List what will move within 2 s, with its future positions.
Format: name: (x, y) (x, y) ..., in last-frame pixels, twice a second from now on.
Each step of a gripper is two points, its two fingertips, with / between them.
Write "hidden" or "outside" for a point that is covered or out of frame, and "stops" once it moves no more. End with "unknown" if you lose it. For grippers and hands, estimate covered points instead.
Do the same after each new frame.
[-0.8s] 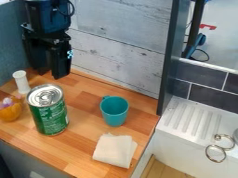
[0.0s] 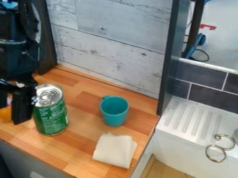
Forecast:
green tin can: (48, 110) (48, 110) (52, 104) (61, 92) (71, 79)
black robot gripper: (1, 109)/(22, 122) (1, 122)/(18, 135) (8, 123)/(24, 135) (28, 106)/(43, 116) (47, 89)/(62, 96)

